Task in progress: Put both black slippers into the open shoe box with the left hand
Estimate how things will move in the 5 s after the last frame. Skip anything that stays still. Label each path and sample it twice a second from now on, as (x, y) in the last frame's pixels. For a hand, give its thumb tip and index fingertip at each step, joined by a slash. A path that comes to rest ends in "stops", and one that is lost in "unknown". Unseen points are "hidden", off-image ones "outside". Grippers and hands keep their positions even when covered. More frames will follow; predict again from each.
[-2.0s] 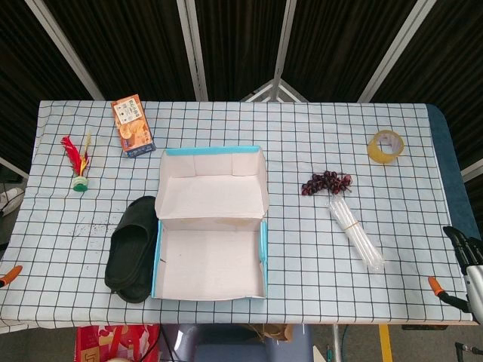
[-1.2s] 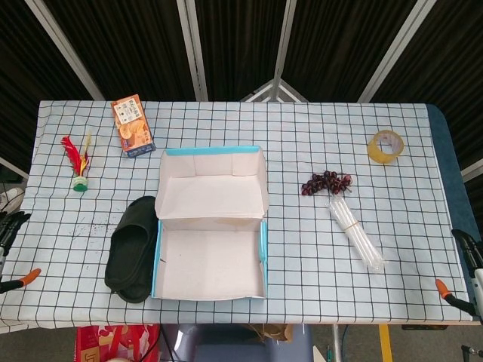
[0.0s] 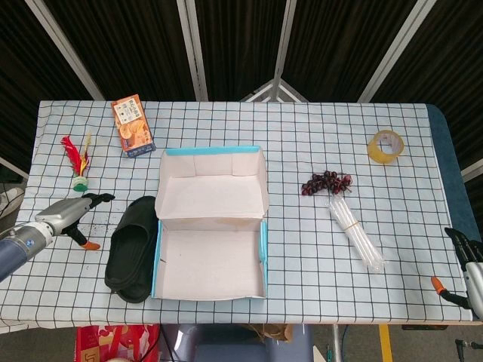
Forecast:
black slipper: (131, 244) (131, 244) (131, 244) (131, 244) (129, 248) (125, 247) (118, 246) (75, 233) (74, 184) (183, 204) (207, 227)
left robot hand: (100, 247)/(115, 197) (116, 239)/(131, 192) (131, 234)/(146, 191) (139, 235)/(150, 197) (138, 237)/(146, 202) (129, 236)/(137, 202) (123, 232)/(132, 200) (77, 218)/(86, 181) (71, 190)/(96, 145) (188, 214)/(224, 186) (213, 230)/(243, 202)
right robot hand: (432, 277)/(445, 228) (431, 277)/(442, 228) (431, 277)/(441, 228) (435, 279)/(445, 231) (432, 280)/(443, 232) (432, 280)/(442, 232) (432, 280)/(442, 232) (432, 284)/(442, 235) (429, 286)/(442, 238) (438, 285)/(453, 237) (442, 284)/(456, 235)

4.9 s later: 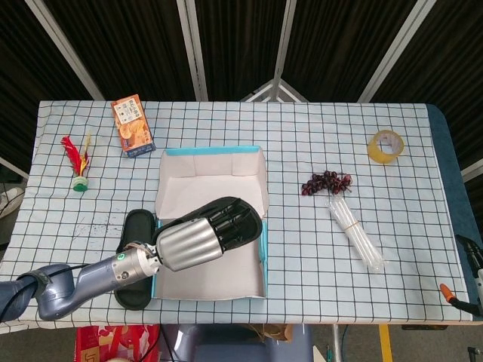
black slipper: (207, 228) (210, 226) (214, 230) (214, 234) (208, 236) (205, 235) (202, 238) (200, 239) (202, 238) stops
open blue and white shoe box: (211, 224) (211, 224) (211, 224) (211, 224) (206, 223) (204, 222) (202, 221) (199, 220) stops
left robot hand: (211, 230)/(241, 201) (218, 229)/(251, 206) (224, 232)/(256, 213) (225, 235)/(255, 216) (218, 236)/(248, 219) (215, 236)/(244, 220) (214, 238)/(242, 224) (212, 238)/(241, 225) (213, 236)/(242, 222) (207, 232)/(241, 213) (204, 232)/(242, 212)

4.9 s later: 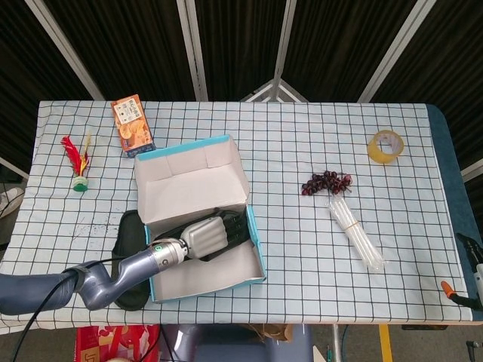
black slipper: (203, 237) (206, 233) (208, 231) (208, 231) (207, 230) (208, 230) (213, 229) (219, 230) stops
open blue and white shoe box: (198, 219) (201, 216) (202, 214) (202, 214) (202, 214) (205, 212) (213, 210) (220, 211) stops
left robot hand: (204, 232)/(240, 212) (205, 232)/(250, 212) (180, 238)/(223, 221) (138, 256)/(166, 232) (125, 254)/(143, 226) (132, 238)/(146, 210) (141, 227)/(158, 201) (147, 230)/(167, 205) (141, 232)/(163, 206) (112, 258)/(128, 224) (95, 298)/(104, 255)

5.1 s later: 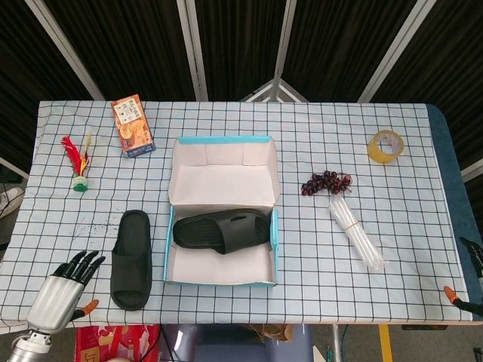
black slipper: (131, 261) (131, 261) (131, 261) (131, 261) (131, 260) (131, 260) (129, 257) (97, 227) (129, 207) (198, 230) (224, 254)
left robot hand: (98, 301)/(105, 257) (114, 296)/(117, 249) (117, 292)/(120, 244) (122, 292)/(128, 246) (126, 292)/(136, 245) (126, 290)/(136, 248) (120, 287)/(132, 251) (88, 265)/(94, 232) (104, 241)/(125, 219) (158, 246)/(204, 238) (185, 258)/(236, 259)

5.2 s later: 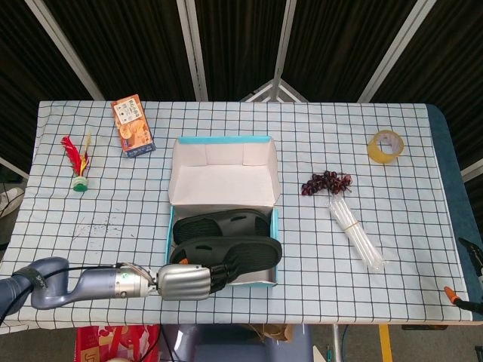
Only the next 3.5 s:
left robot hand: (187, 259)/(236, 262) (190, 263)/(237, 261) (191, 266)/(238, 267) (192, 267)/(238, 270) (189, 261)/(235, 260) (183, 252)/(228, 241) (169, 244)/(210, 222) (95, 248)/(104, 204)

